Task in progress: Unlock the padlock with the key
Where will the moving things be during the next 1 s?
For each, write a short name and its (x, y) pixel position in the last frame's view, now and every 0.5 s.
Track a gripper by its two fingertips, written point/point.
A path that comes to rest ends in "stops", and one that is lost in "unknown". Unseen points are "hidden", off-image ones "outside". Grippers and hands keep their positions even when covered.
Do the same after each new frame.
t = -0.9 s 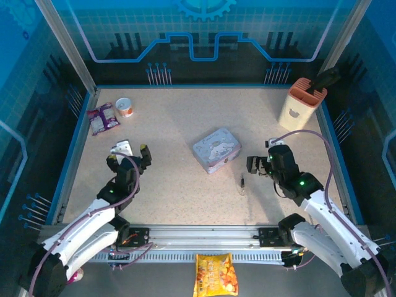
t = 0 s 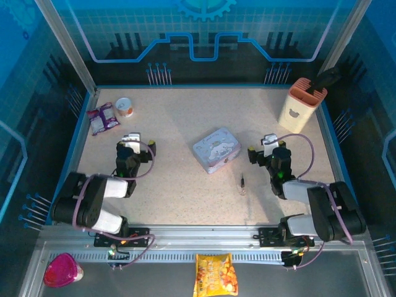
robot's right gripper: (253, 147)/(274, 142) (258, 138)/(280, 136) (259, 138)/(280, 136)

